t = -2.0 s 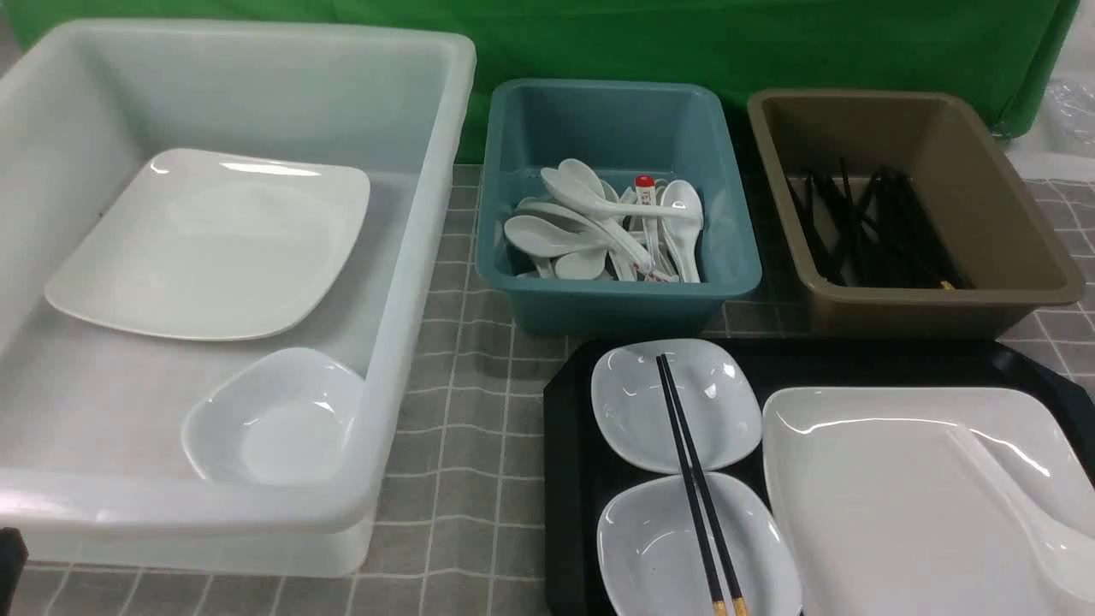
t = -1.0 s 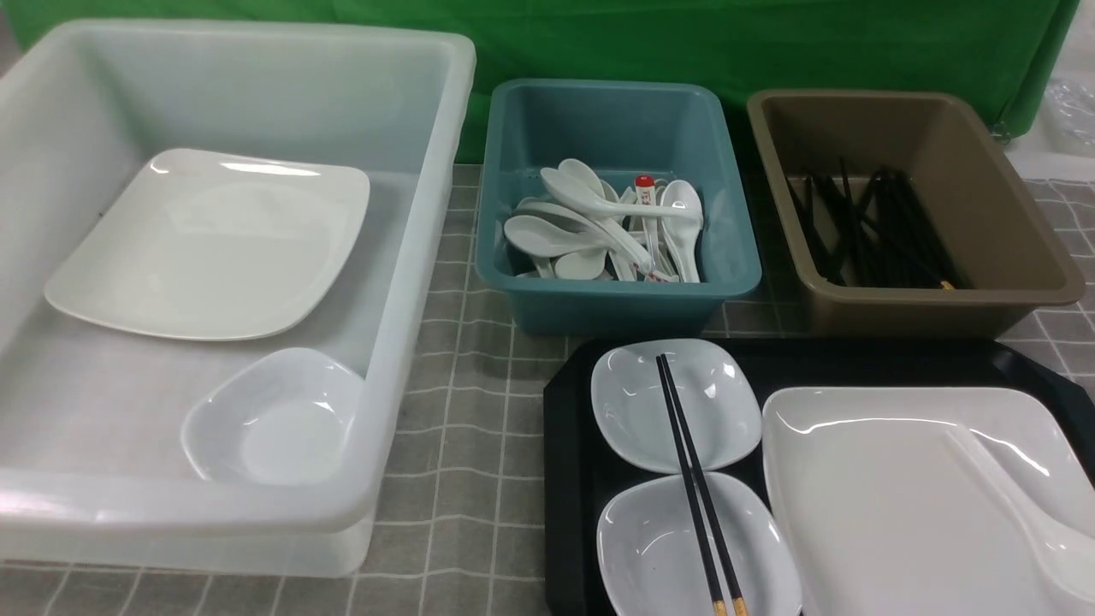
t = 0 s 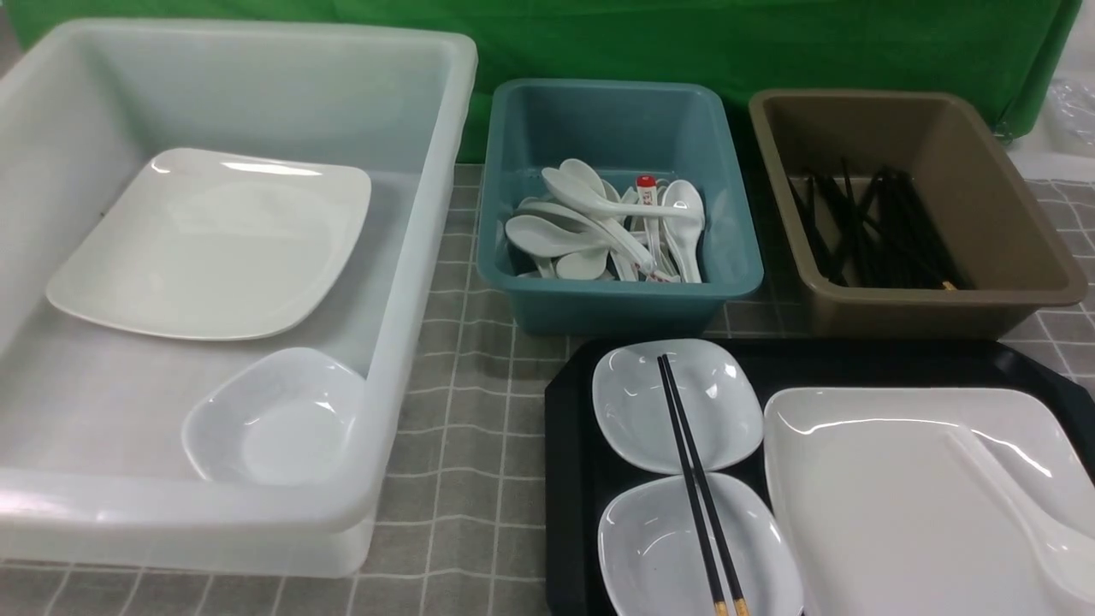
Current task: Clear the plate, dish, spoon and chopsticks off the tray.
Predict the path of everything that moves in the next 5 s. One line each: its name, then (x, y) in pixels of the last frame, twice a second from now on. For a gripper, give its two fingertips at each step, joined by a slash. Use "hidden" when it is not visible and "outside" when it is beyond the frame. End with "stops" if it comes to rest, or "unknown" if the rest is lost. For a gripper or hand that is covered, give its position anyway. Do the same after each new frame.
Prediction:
white soup spoon: (1037, 518) (1037, 518) (1037, 518) (1037, 518) (1037, 518) (1009, 527) (763, 140) (607, 236) stops
pair of black chopsticks with gold ends: (701, 491) (701, 491) (701, 491) (701, 491) (701, 491) (701, 491) (701, 491) (701, 491) (701, 491) (692, 527) (735, 454)
robot's left gripper: outside (210, 346)/(210, 346) (415, 371)/(415, 371) (658, 492)/(658, 492) (737, 447)/(737, 447) (727, 427)/(727, 427) (526, 236)/(526, 236) (504, 298)/(504, 298) (491, 328)/(491, 328) (500, 341)/(500, 341) (505, 333)/(505, 333)
robot's right gripper: outside (1083, 460)/(1088, 458) (1033, 379)/(1036, 378) (1057, 389)/outside (987, 461)/(1037, 458) (953, 463)/(963, 462) (740, 57)/(751, 56) (638, 159)/(693, 154) (706, 536)/(762, 496) (683, 586)/(726, 556) (713, 523)/(731, 511)

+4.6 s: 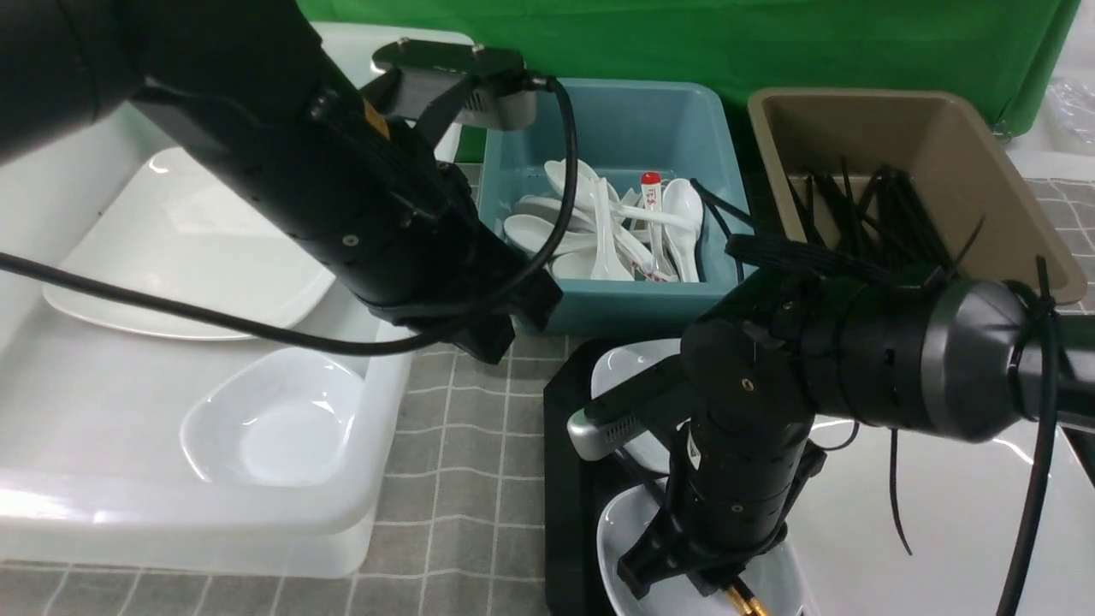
pair of black chopsticks with gold ends: (690, 534) (747, 433) (804, 333) (861, 233) (861, 233) (861, 233) (861, 233) (861, 233) (861, 233) hidden (861, 233)
small white dish: (698, 554) (698, 554) (698, 554) (698, 554) (698, 554) (698, 554) (688, 577) (466, 450) (244, 323) (226, 395) (273, 410)
robot's left gripper: (501, 341)/(501, 341) (519, 304)/(520, 304) (677, 102)/(678, 102) (618, 336)/(619, 336) (639, 500)/(648, 512) (620, 489)/(659, 547) (636, 521)/(650, 536) (566, 298)/(571, 300) (164, 269)/(169, 267) (142, 369)/(163, 361) (108, 340)/(161, 329)
robot's right gripper: (696, 575)/(713, 564) (730, 460)/(748, 449) (887, 112)/(906, 110) (908, 189)/(956, 184) (1001, 222)/(1004, 221) (1092, 195)/outside outside (974, 324)/(978, 317) (596, 426)/(598, 420) (483, 366)/(485, 361) (452, 198)/(456, 194)

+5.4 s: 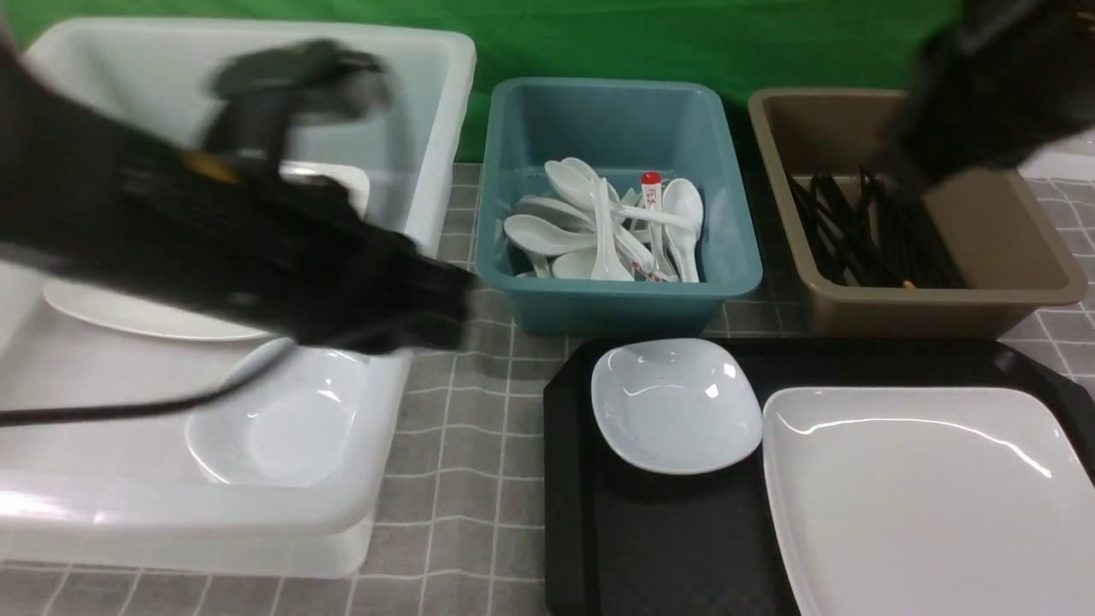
small white dish: (676, 406) (676, 406) (676, 406) (660, 384) (594, 218) (492, 246) (385, 331) (277, 416) (277, 416) hidden hidden
robot's left gripper: (458, 324)/(459, 324) (646, 413)/(673, 443) (654, 410)/(699, 476) (660, 446)/(678, 475) (672, 288)/(675, 290) (228, 195)/(232, 196) (288, 324)/(311, 330) (303, 255)/(359, 265) (709, 306)/(711, 307) (754, 395)/(816, 418) (783, 427)/(834, 443)
robot's right gripper: (902, 139)/(908, 134) outside outside outside outside (621, 255)/(626, 251) (473, 193)/(478, 190) (644, 180)/(651, 175) outside outside outside

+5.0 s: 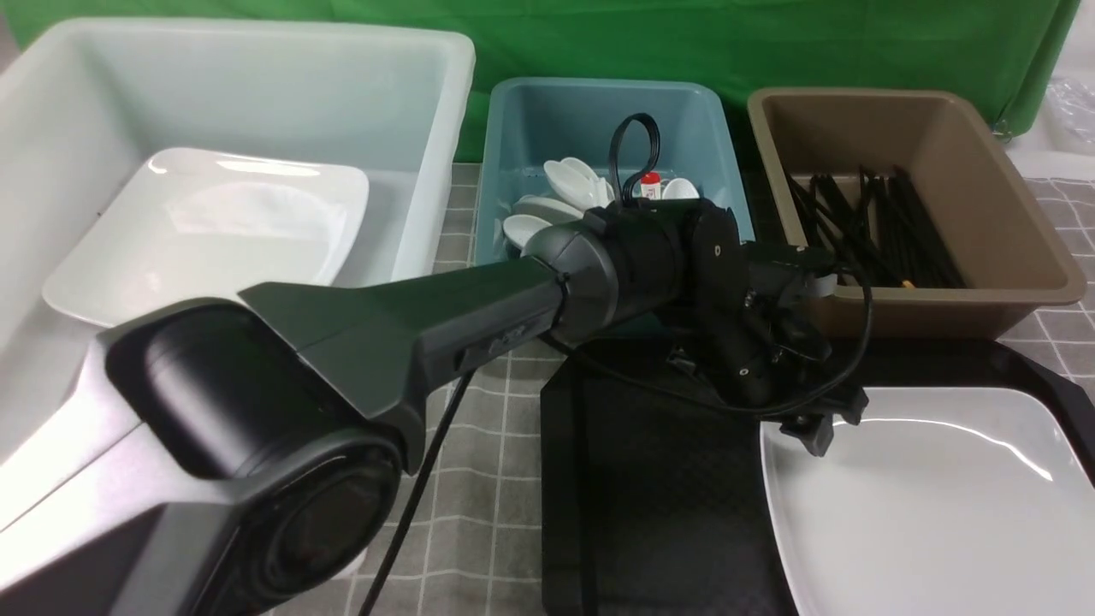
large white square plate: (943, 518) (884, 474) (786, 378) (500, 114) (161, 39) (181, 116) (200, 192) (212, 238) stops
robot's left gripper: (783, 427)/(834, 443) (789, 432)/(809, 438) (725, 227)/(728, 227) outside outside (10, 191)/(13, 188) (3, 238)/(49, 194) outside (202, 81)/(202, 81) (111, 333)/(111, 333) (70, 285)/(70, 285)
robot's right gripper: outside outside outside outside (331, 46)/(335, 43) (313, 99)/(317, 96) (338, 142)/(342, 139) outside outside outside outside

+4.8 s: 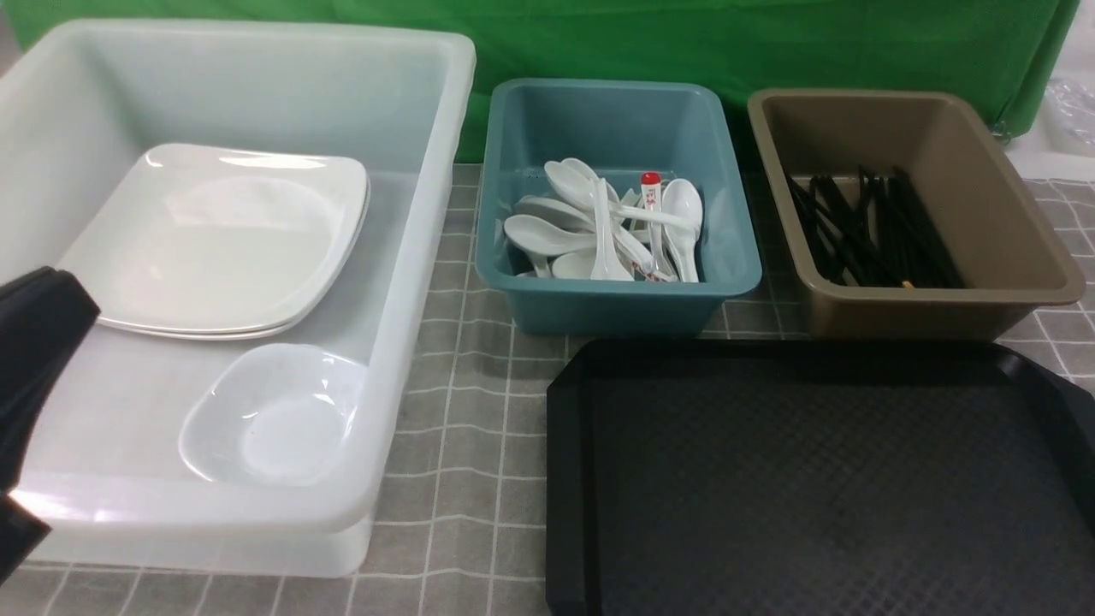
robot's left gripper: (81, 297)/(81, 297) (70, 285)/(70, 285) (83, 359)/(83, 359) (18, 539)/(18, 539) stops

